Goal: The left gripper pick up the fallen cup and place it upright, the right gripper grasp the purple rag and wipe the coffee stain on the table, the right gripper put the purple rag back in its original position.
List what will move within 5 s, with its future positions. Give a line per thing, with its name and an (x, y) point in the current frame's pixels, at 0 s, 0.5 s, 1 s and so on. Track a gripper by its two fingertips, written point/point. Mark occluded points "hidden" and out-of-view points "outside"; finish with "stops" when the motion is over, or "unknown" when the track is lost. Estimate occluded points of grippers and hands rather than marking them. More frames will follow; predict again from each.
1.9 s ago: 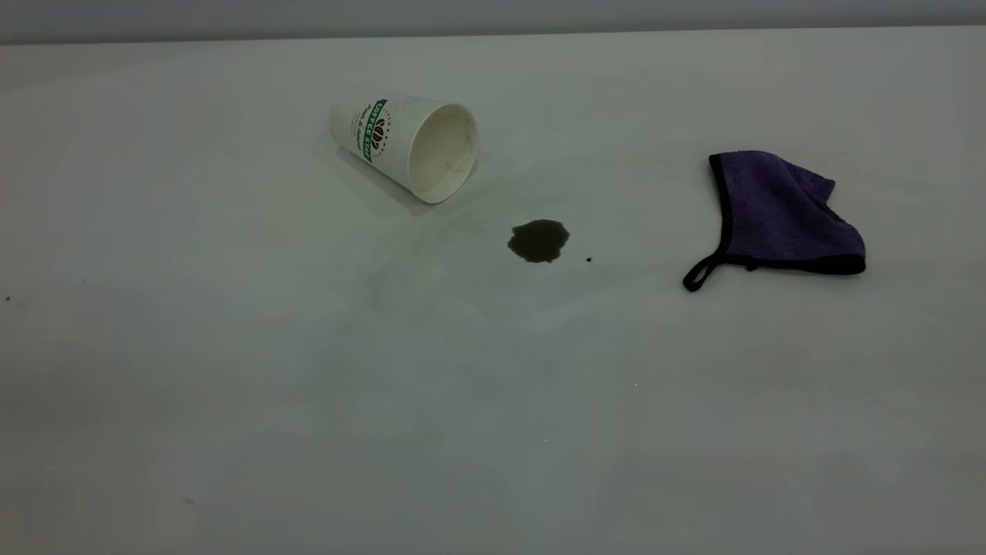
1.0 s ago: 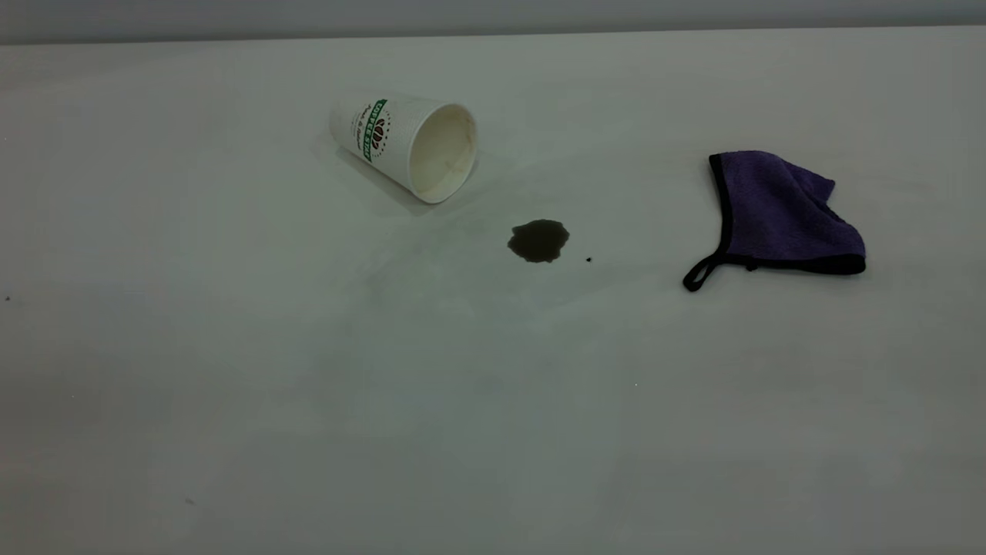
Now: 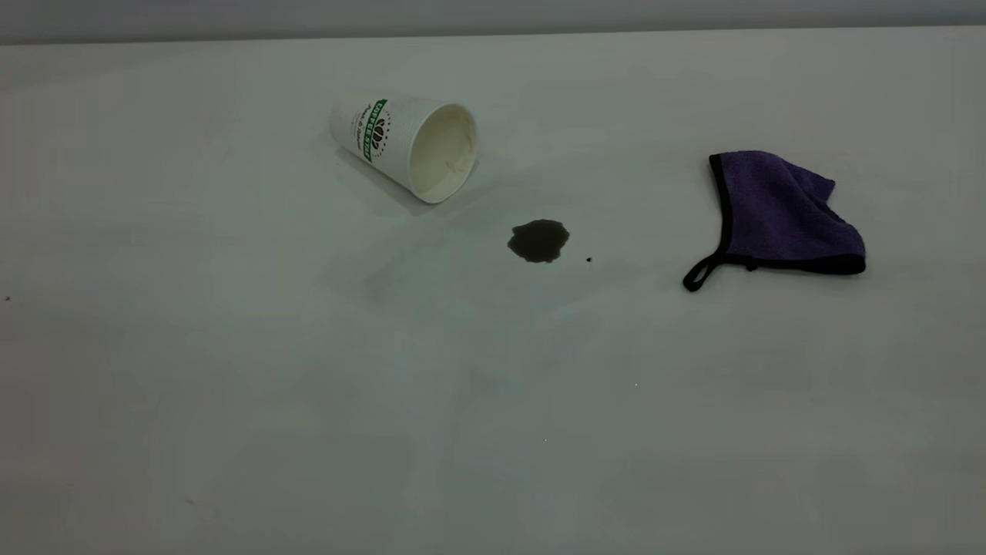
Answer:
white paper cup: (407, 146) (407, 146) (407, 146) (407, 146) (404, 116) (402, 85) (410, 14) (368, 27) (379, 94) stops
robot's left gripper: outside outside outside (376, 36)/(439, 101) (404, 69)/(449, 133) (376, 83)/(397, 118) outside outside (336, 75)/(342, 75) (301, 25)/(358, 27) outside

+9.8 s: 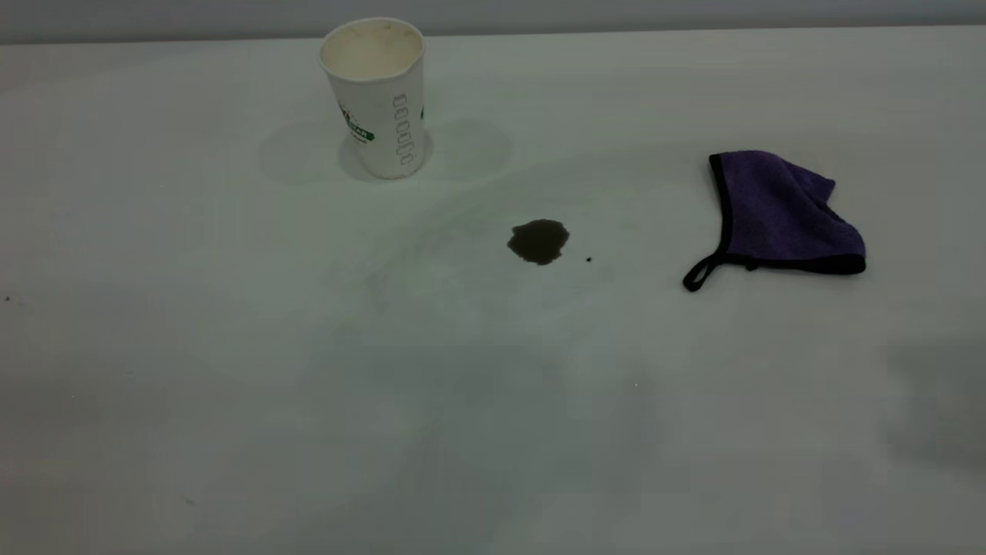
purple rag with black trim: (781, 217) (781, 217) (781, 217) (781, 217) (726, 217) (583, 224) (484, 249) (493, 254) (520, 239) (670, 209) (819, 191)
robot's right gripper: outside (917, 74)/outside (801, 170)/(864, 157) (771, 214)/(823, 199) (775, 214)/(782, 211) (584, 197)/(591, 194) (458, 247)/(465, 242) (628, 219)/(636, 216) (557, 247)/(565, 244) (679, 196)/(687, 194) (865, 180)/(883, 177)

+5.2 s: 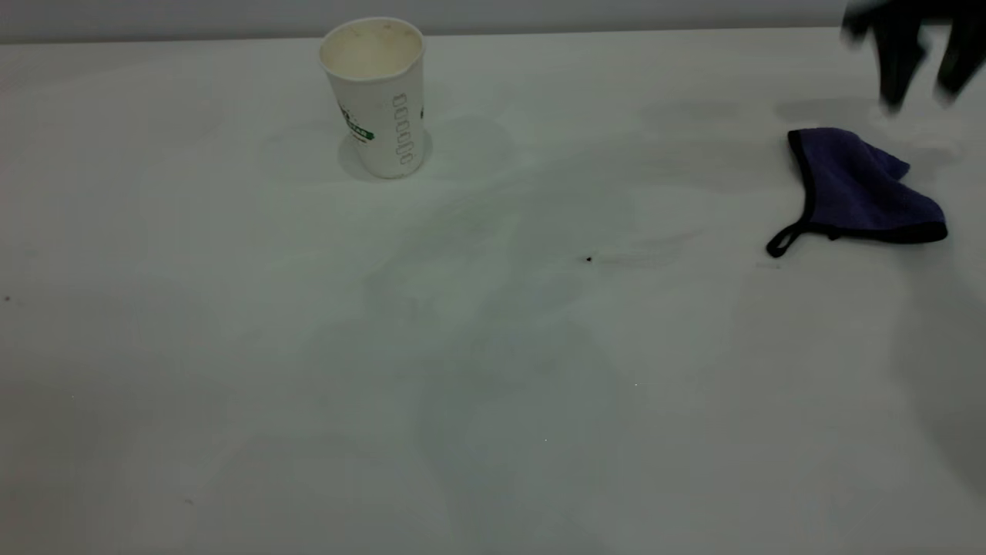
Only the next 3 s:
robot's right gripper: (894, 92)/(951, 80) outside outside outside outside outside outside

